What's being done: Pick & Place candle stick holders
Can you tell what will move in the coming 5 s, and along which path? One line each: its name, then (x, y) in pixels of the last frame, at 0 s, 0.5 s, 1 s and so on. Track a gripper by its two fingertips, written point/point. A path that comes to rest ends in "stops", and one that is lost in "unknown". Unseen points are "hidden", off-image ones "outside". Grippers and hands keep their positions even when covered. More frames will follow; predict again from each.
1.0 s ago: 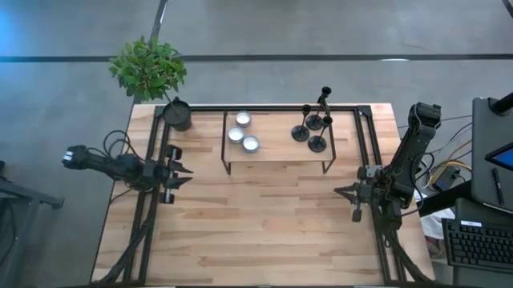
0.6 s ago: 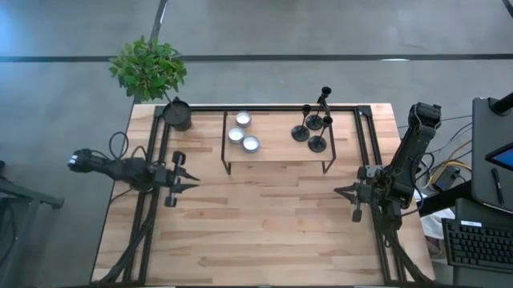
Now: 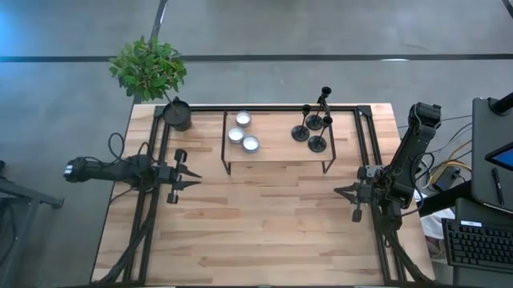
wooden shelf with black frame: (278, 138) (278, 138) (278, 138) (278, 138) (278, 138) (278, 138) (271, 144) stops
black candlestick holder: (301, 126) (301, 126) (301, 126) (301, 126) (301, 126) (301, 126) (298, 133) stops
tall black candlestick holder: (319, 111) (319, 111) (319, 111) (319, 111) (319, 111) (319, 111) (317, 120) stops
black candlestick holder: (320, 137) (320, 137) (320, 137) (320, 137) (320, 137) (320, 137) (315, 145) (314, 149) stops
robot's right gripper: (334, 190)/(334, 190) (334, 190)/(334, 190) (336, 176)/(336, 176) (339, 156)/(339, 156) (344, 144)/(344, 144) (345, 144)/(345, 144) (329, 190)/(329, 190) (329, 191)/(329, 191) (327, 186)/(327, 186) (323, 181)/(323, 181) (321, 177)/(321, 177)

